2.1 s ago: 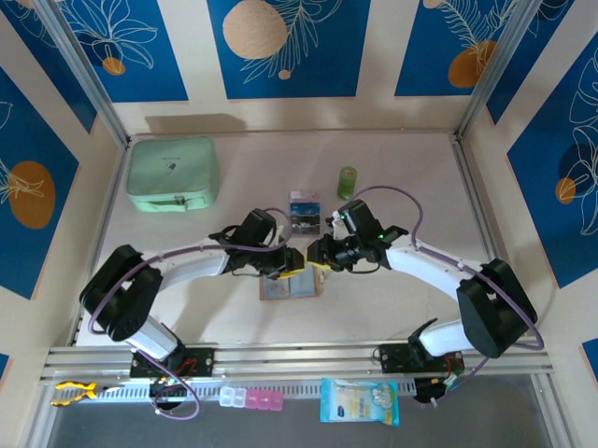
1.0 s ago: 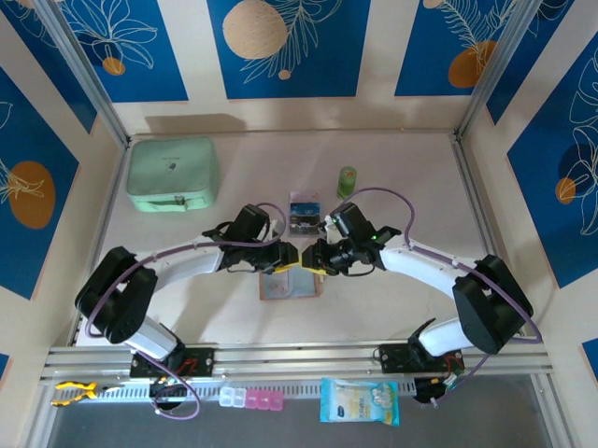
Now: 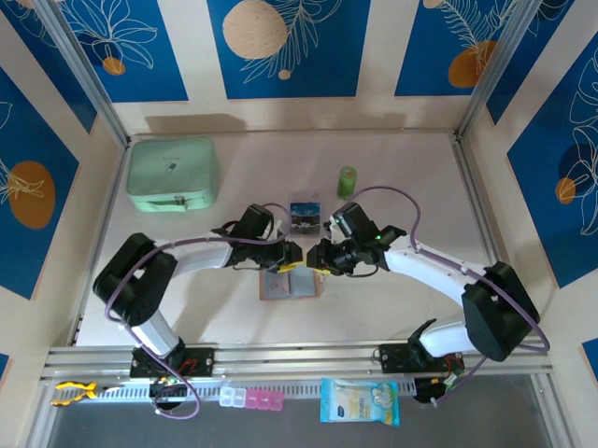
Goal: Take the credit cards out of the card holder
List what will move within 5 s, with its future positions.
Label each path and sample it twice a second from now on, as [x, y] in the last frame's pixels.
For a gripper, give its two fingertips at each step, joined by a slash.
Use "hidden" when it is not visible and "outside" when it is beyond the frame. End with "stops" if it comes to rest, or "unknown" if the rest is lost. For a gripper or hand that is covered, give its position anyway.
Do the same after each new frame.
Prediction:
pale pink credit card: [278, 282] [278, 282] [278, 282] [278, 281] [278, 281] [278, 281] [278, 281] [278, 281] [279, 281] [291, 280] [295, 280]
robot's left gripper: [295, 265]/[303, 261] [274, 270]/[279, 267] [268, 277]/[272, 275] [267, 280]/[269, 279] [266, 283]/[266, 283] stops
robot's right gripper: [308, 265]/[316, 268] [289, 274]/[293, 275] [290, 283]/[294, 283] [289, 280]/[293, 282] [290, 274]/[296, 275] [290, 275]/[295, 277] [287, 278]/[292, 280] [285, 278]/[288, 279] [288, 277]/[289, 277] [298, 276]/[298, 276] [303, 275]/[303, 275]

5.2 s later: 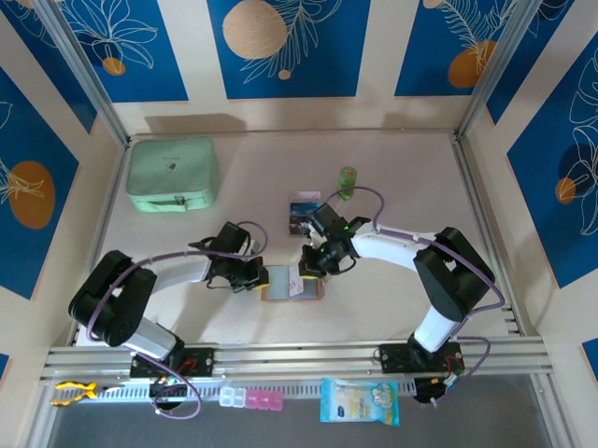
pale pink credit card: [296, 280] [298, 280] [299, 279] [302, 255] [311, 230] [312, 197] [311, 191] [308, 194] stops
robot's left gripper: [268, 284]/[268, 284] [276, 284]/[277, 284] [280, 285]/[280, 284] [272, 284]/[272, 284] [268, 280]/[268, 280] [258, 278]/[261, 277] [249, 278]/[254, 276] [244, 278]/[250, 275] [212, 266]/[240, 256] [179, 237]/[212, 232] [165, 228]/[198, 225]
robot's right gripper: [303, 275]/[303, 275] [303, 275]/[303, 275] [302, 274]/[303, 274] [306, 254]/[306, 254] [317, 230]/[317, 230] [318, 191]/[318, 191] [315, 187]/[315, 187] [316, 188]/[317, 184] [332, 203]/[345, 179] [361, 219]/[388, 207] [369, 213]/[399, 208]

